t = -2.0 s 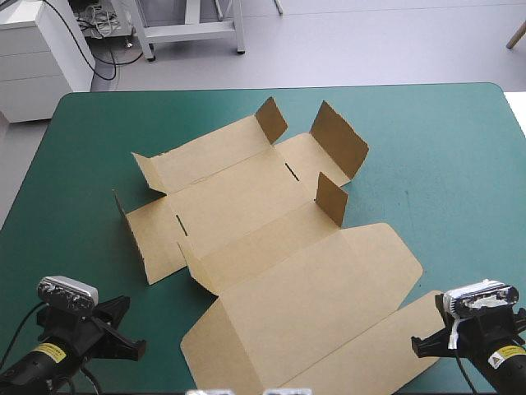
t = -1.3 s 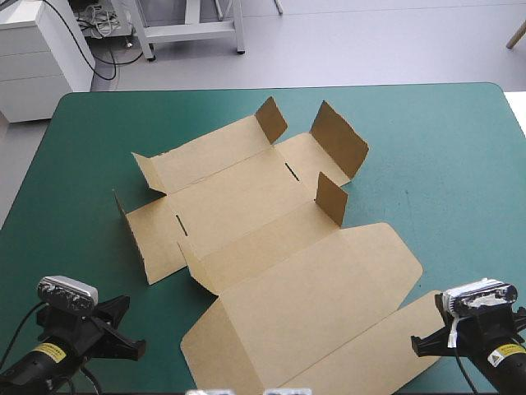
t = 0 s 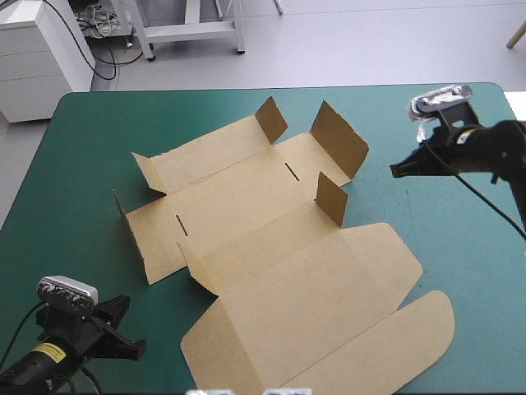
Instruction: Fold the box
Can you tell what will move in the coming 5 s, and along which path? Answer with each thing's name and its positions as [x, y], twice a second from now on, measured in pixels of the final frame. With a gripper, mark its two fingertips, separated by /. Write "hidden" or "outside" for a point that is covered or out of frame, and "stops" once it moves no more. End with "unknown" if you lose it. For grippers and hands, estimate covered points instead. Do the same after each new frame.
brown cardboard box: [282, 255] [282, 255] [282, 255] [282, 255] [282, 255] [283, 255] [287, 253] [293, 246] [268, 258] [260, 274] [262, 279]
right gripper: [419, 153]/[423, 149] [346, 152]/[349, 148] [338, 165]/[342, 154] [332, 172]/[343, 152] [328, 193]/[340, 176] [328, 205]/[337, 194] [330, 202]/[333, 198] [322, 183]/[324, 179] [281, 177]/[282, 173] [264, 192]/[264, 188] [262, 199]/[262, 195]

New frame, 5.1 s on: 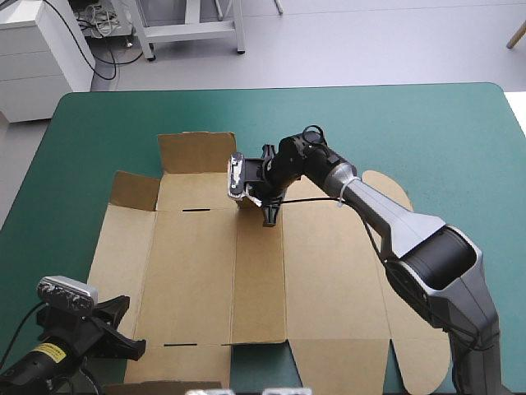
left gripper: [123, 297]/[129, 300] [123, 297]/[129, 300] [123, 297]/[129, 300] [123, 297]/[129, 300] [123, 297]/[129, 300] [123, 259]/[127, 264] [101, 198]/[102, 204] [44, 206]/[46, 212] [50, 213]/[46, 225] [77, 241]/[65, 252] [102, 265]/[87, 275]
right gripper: [263, 199]/[263, 195] [268, 202]/[268, 184] [322, 168]/[326, 146] [440, 158]/[444, 145] [485, 227]/[490, 219] [485, 271]/[491, 263] [484, 268]/[490, 261] [481, 267]/[487, 260] stops

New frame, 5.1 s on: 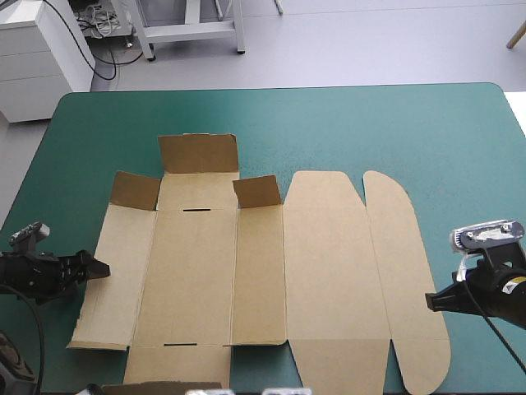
brown cardboard box: [263, 278] [263, 278] [264, 278] [263, 276] [259, 273] [259, 269] [272, 267] [285, 264] [299, 262] [312, 259] [312, 258]
left gripper: [108, 271]/[92, 281] [116, 281]/[104, 288] [123, 290]/[115, 295] [128, 294]/[124, 297] [126, 279]/[123, 282] [134, 257]/[132, 260] [172, 218]/[171, 222] [209, 179]/[209, 184] [238, 159]/[238, 164] [260, 157]/[260, 161] [261, 162]/[261, 167]
right gripper: [478, 267]/[484, 260] [478, 267]/[484, 260] [478, 267]/[484, 260] [478, 267]/[484, 260] [478, 267]/[484, 260] [476, 268]/[485, 260] [467, 273]/[489, 260] [458, 278]/[492, 261] [454, 281]/[494, 261] [454, 281]/[494, 261] [449, 280]/[485, 262]

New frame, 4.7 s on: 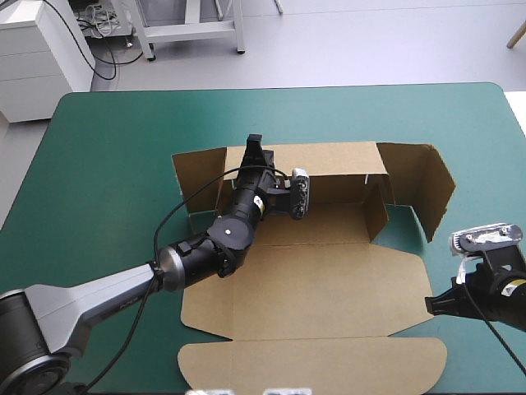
brown cardboard box: [312, 258] [312, 258] [312, 258] [312, 258] [312, 258] [312, 258] [312, 258] [306, 263] stops
right gripper: [454, 281]/[494, 261] [444, 279]/[478, 262] [430, 276]/[455, 264] [417, 251]/[432, 243] [415, 197]/[423, 183] [414, 143]/[415, 123] [398, 138]/[396, 119] [404, 165]/[400, 146] [395, 205]/[390, 182] [377, 209]/[394, 186] [361, 212]/[393, 189]

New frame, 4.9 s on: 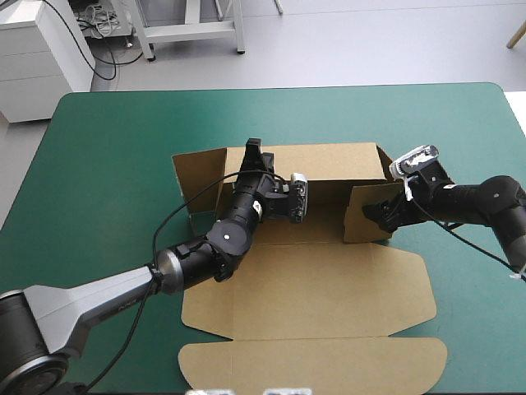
left gripper: [261, 164]/[261, 169] [261, 164]/[261, 169] [261, 164]/[261, 169] [261, 164]/[261, 169] [260, 163]/[260, 168] [267, 161]/[265, 179] [253, 151]/[258, 178] [193, 135]/[220, 135] [139, 137]/[164, 130] [116, 164]/[119, 168] [119, 179]/[119, 184]
right gripper: [363, 210]/[394, 187] [353, 220]/[392, 195] [353, 216]/[392, 193] [361, 204]/[388, 191] [365, 196]/[382, 190] [365, 196]/[374, 192] [365, 196]/[373, 194] [368, 196]/[374, 194] [360, 189]/[366, 188] [347, 173]/[356, 171] [345, 158]/[361, 155]

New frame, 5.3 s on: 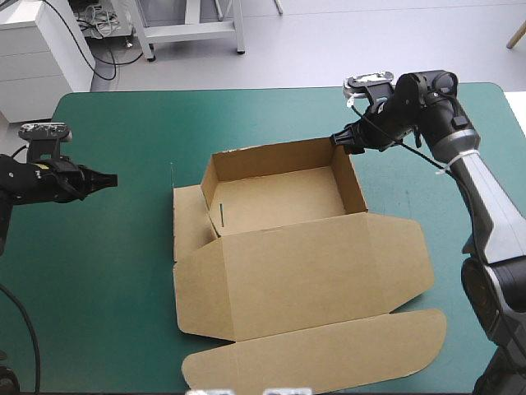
brown cardboard box: [299, 264] [299, 264] [300, 265] [312, 237] [311, 208] [294, 206] [282, 223] [268, 239] [241, 254] [238, 259] [250, 260]
left gripper: [116, 178]/[116, 183] [119, 181]/[119, 186] [119, 181]/[119, 186] [121, 183]/[121, 188] [141, 169]/[141, 174] [161, 157]/[161, 161] [169, 158]/[169, 162] [173, 163]/[171, 168] [161, 186]/[149, 194] [149, 201]/[136, 210] [151, 207]/[144, 209]
right gripper: [348, 152]/[367, 147] [339, 181]/[363, 177] [345, 187]/[351, 185] [369, 159]/[374, 158] [385, 137]/[391, 136] [372, 134]/[379, 133] [344, 143]/[351, 141] [315, 152]/[322, 150] [282, 166]/[288, 164] [276, 170]/[282, 168] [286, 171]/[291, 169]

